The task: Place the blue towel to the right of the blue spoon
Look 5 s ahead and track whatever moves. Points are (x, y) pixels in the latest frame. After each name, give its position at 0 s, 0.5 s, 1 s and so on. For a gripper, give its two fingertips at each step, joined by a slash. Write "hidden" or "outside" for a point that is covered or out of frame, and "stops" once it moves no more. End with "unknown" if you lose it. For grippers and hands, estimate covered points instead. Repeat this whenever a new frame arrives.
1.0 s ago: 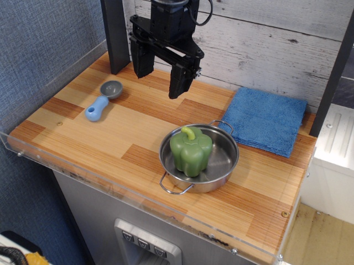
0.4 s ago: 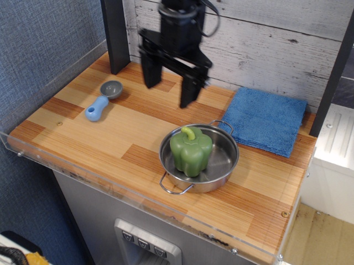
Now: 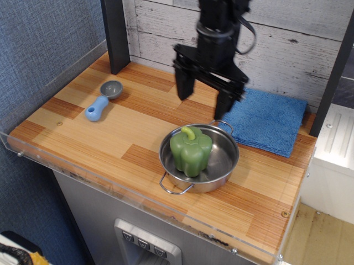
blue towel: (263, 120) (263, 120) (263, 120) (263, 120) (264, 119) (263, 118) (254, 116) (226, 109) (190, 99) (169, 94) (168, 85)
black robot gripper: (184, 99)/(218, 120) (212, 102)/(249, 118) (231, 100)/(268, 112) (234, 113)/(271, 127) (237, 122)/(272, 136) (236, 121)/(271, 136) (228, 117)/(261, 134) (202, 110)/(233, 125) (168, 99)/(197, 112) (147, 94)/(175, 105) (150, 82)/(179, 90)

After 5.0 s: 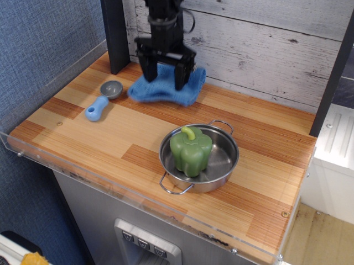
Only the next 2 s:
blue towel: (168, 85) (175, 79) (175, 95) stops
black robot gripper: (150, 82)/(179, 90) (152, 58)/(182, 65) (145, 42)/(176, 49) (137, 38)/(168, 49) (129, 35)/(160, 50)

